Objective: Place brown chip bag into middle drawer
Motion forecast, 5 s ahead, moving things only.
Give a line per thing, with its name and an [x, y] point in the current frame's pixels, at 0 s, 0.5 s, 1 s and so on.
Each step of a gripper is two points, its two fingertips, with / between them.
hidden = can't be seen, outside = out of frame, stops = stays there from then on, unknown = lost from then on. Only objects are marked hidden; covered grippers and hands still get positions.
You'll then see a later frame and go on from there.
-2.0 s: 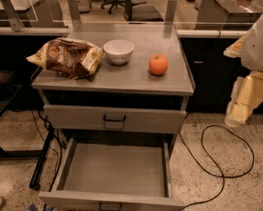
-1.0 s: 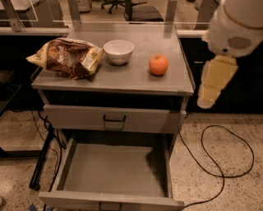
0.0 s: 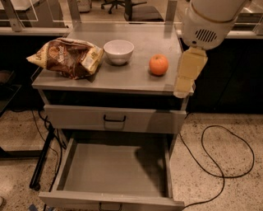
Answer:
robot gripper with yellow fingers: [180, 95]/[181, 87] [160, 83]/[162, 75] [149, 76]/[151, 68] [140, 70]/[143, 62] [130, 61]/[133, 54] [118, 54]/[122, 46] [104, 49]/[108, 42] [94, 47]/[99, 40] [86, 50]/[91, 43] [77, 54]/[82, 47] [74, 57]/[80, 49]

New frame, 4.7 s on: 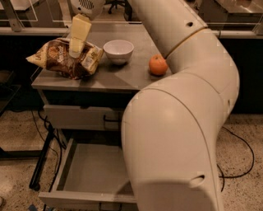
brown chip bag: [68, 58] [68, 58] [68, 58] [68, 58] [68, 58] [68, 58] [68, 58] [68, 58] [67, 58] [66, 56] [65, 51]
robot gripper with yellow fingers: [74, 56]/[80, 48] [74, 57]/[80, 49] [74, 59]/[80, 51] [75, 60]/[80, 52] [73, 64]/[78, 55] [69, 68]/[76, 58] [69, 69]/[75, 60] [71, 69]/[75, 61] [72, 67]/[74, 62] [72, 63]/[74, 61] [71, 56]/[73, 54]

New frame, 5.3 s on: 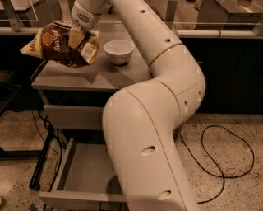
brown chip bag: [63, 44] [64, 45] [68, 44] [72, 49] [70, 57] [76, 68] [85, 87] [87, 93] [88, 109] [89, 130] [89, 137]
robot gripper with yellow fingers: [72, 50]/[73, 48] [71, 51]/[73, 49] [76, 50]/[78, 48] [79, 55]/[80, 53] [77, 63]/[78, 61] [83, 73]/[84, 71] [91, 93]/[93, 90] [93, 98]/[94, 96] [93, 114]/[95, 112] [94, 134]/[96, 131] [94, 141]/[96, 138]

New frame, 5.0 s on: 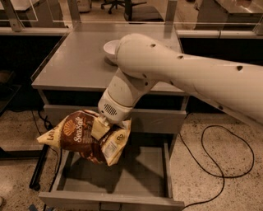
brown chip bag: [89, 137] [89, 156] [92, 164] [96, 168] [100, 172] [105, 172] [108, 172] [108, 173] [109, 172] [110, 169] [111, 167]
robot gripper with yellow fingers: [94, 141]/[96, 138] [94, 159]/[95, 157] [96, 168]/[98, 166] [100, 172]/[102, 169] [104, 176]/[106, 173] [109, 175]/[110, 173] [112, 175]/[113, 173] [112, 176]/[113, 174] [112, 175]/[114, 173] [112, 172]/[114, 170] [113, 170]/[114, 167]

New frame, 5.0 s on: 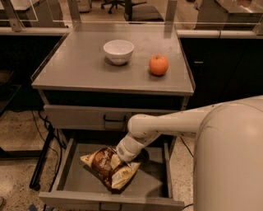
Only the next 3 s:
brown chip bag: [111, 167] [114, 167] [117, 167] [119, 168] [119, 172] stops
robot gripper with yellow fingers: [113, 170]/[114, 167] [116, 169]/[117, 167] [118, 169]/[120, 167] [121, 170]/[122, 168] [121, 175]/[123, 172] [121, 175]/[123, 172] [120, 177]/[124, 170]

